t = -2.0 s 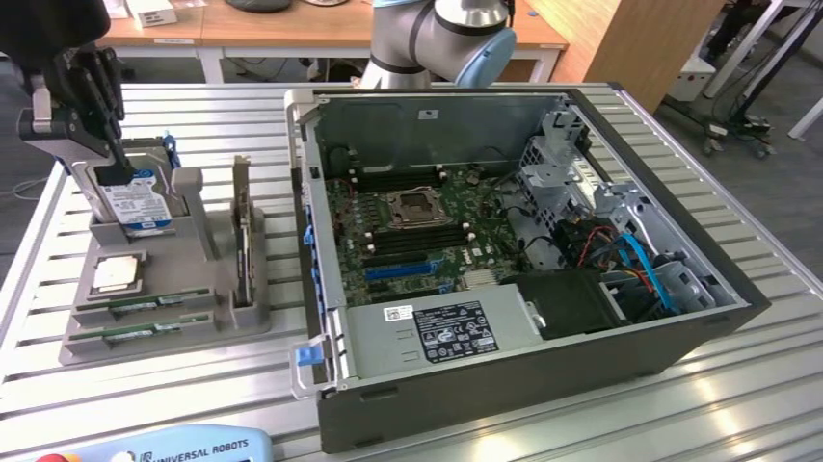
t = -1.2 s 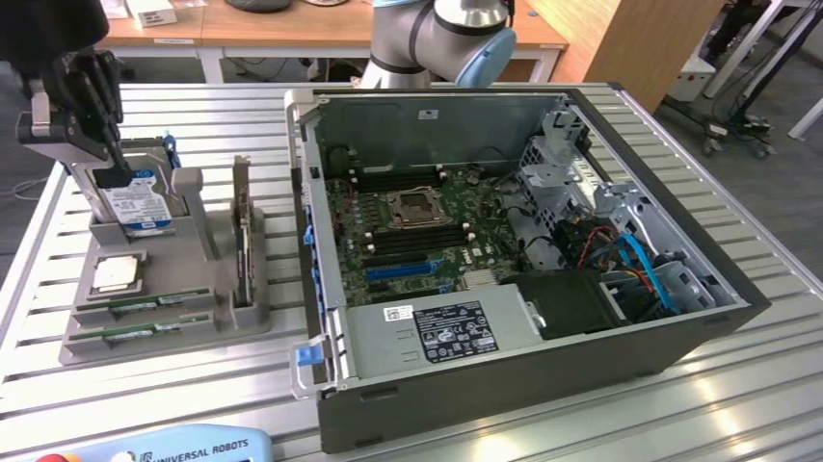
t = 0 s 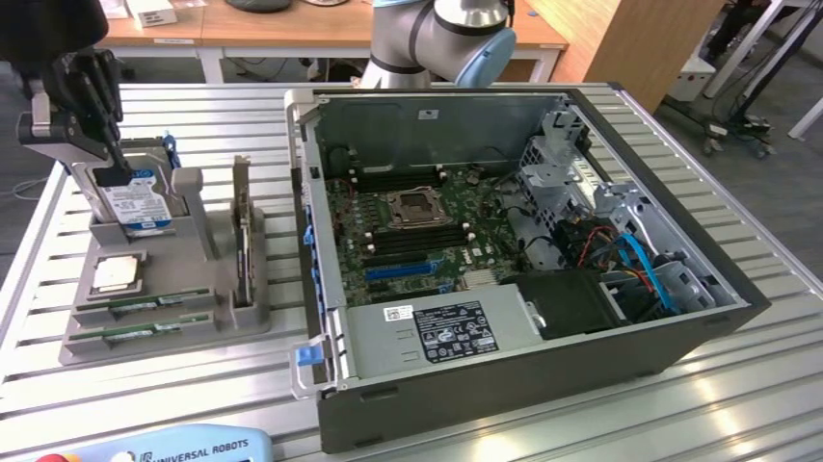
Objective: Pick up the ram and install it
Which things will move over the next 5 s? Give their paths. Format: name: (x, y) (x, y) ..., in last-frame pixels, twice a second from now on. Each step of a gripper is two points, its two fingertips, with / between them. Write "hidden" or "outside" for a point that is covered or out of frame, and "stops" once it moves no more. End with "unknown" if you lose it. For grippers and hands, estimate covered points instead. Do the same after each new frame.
gripper: (118, 181)/(117, 181) (118, 180)/(118, 181) (110, 181)/(110, 181) (109, 181)/(109, 181) (110, 179)/(108, 183) (115, 142)/(91, 205) (115, 142)/(91, 205) (115, 142)/(91, 205) (115, 142)/(91, 205) (115, 150)/(94, 204) (115, 156)/(97, 202)

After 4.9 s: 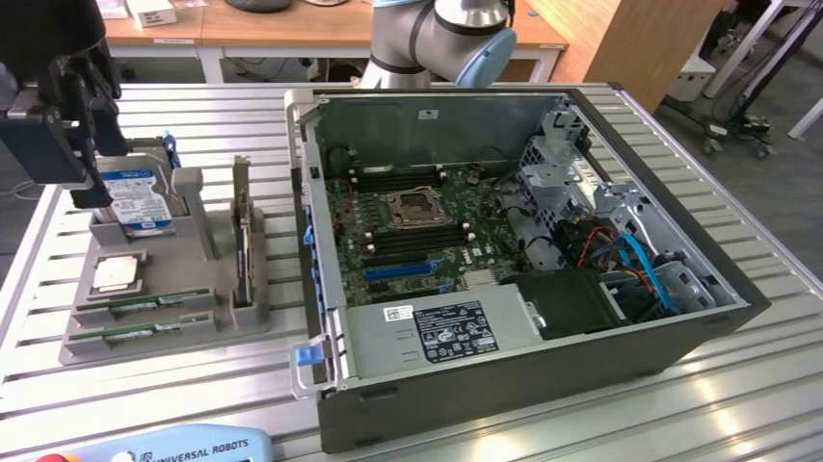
gripper: (115, 156)/(97, 202) (115, 156)/(97, 202) (114, 163)/(100, 199) (114, 166)/(102, 198) (114, 166)/(102, 199) (117, 173)/(106, 205) (120, 179)/(109, 211) (122, 183)/(111, 215) stops

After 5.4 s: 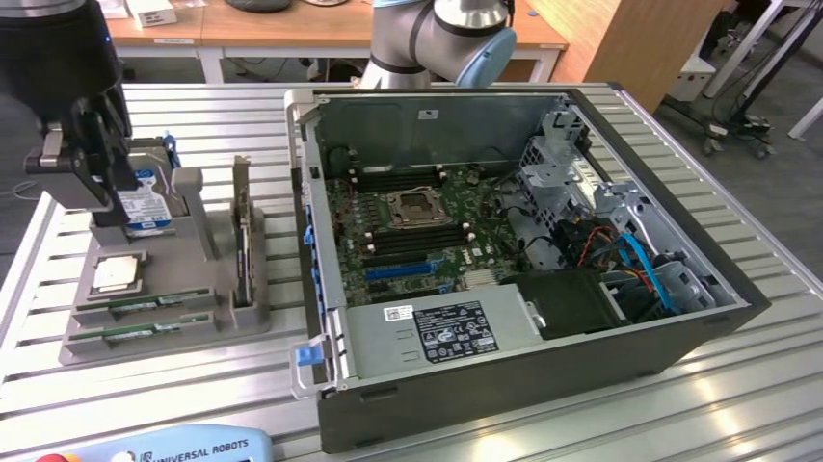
gripper: (125, 190)/(115, 222) (128, 195)/(118, 227) (131, 201)/(121, 233) (134, 208)/(125, 240) (136, 212)/(127, 244) (138, 216)/(129, 247) (138, 218)/(130, 249) (139, 219)/(130, 250) (139, 220)/(130, 252) (138, 226)/(129, 259) (137, 230)/(128, 263)

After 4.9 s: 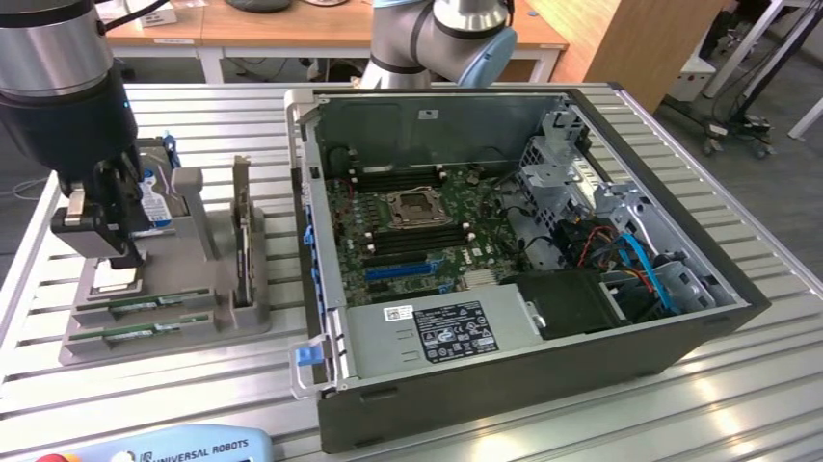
gripper: (137, 230)/(128, 263) (137, 230)/(128, 263) (139, 233)/(130, 266) (142, 239)/(133, 272) (144, 244)/(136, 277) (146, 248)/(138, 281) (146, 248)/(138, 281) (146, 248)/(138, 281) (146, 252)/(139, 278) (145, 254)/(140, 276) (145, 259)/(139, 281)

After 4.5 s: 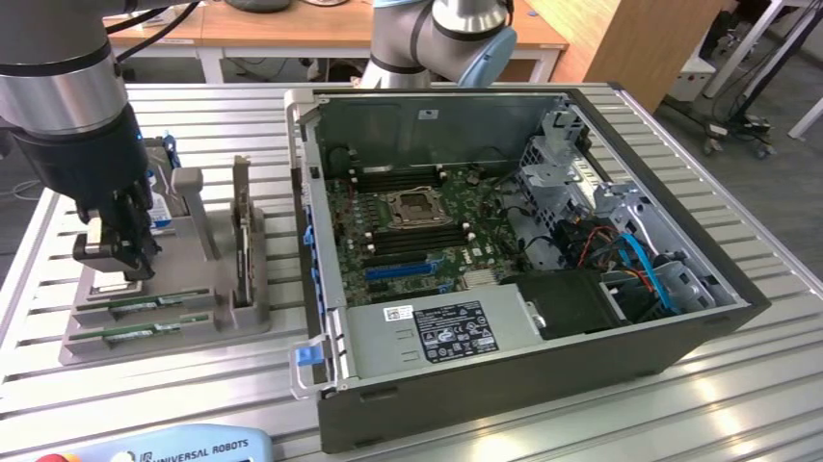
gripper: (145, 254)/(140, 276) (145, 259)/(139, 281) (144, 261)/(139, 284) (145, 263)/(139, 285) (147, 266)/(142, 288) (148, 270)/(143, 291) (150, 272)/(145, 294) (150, 274)/(145, 296) (150, 276)/(145, 298) (150, 280)/(145, 302) (149, 283)/(144, 305)

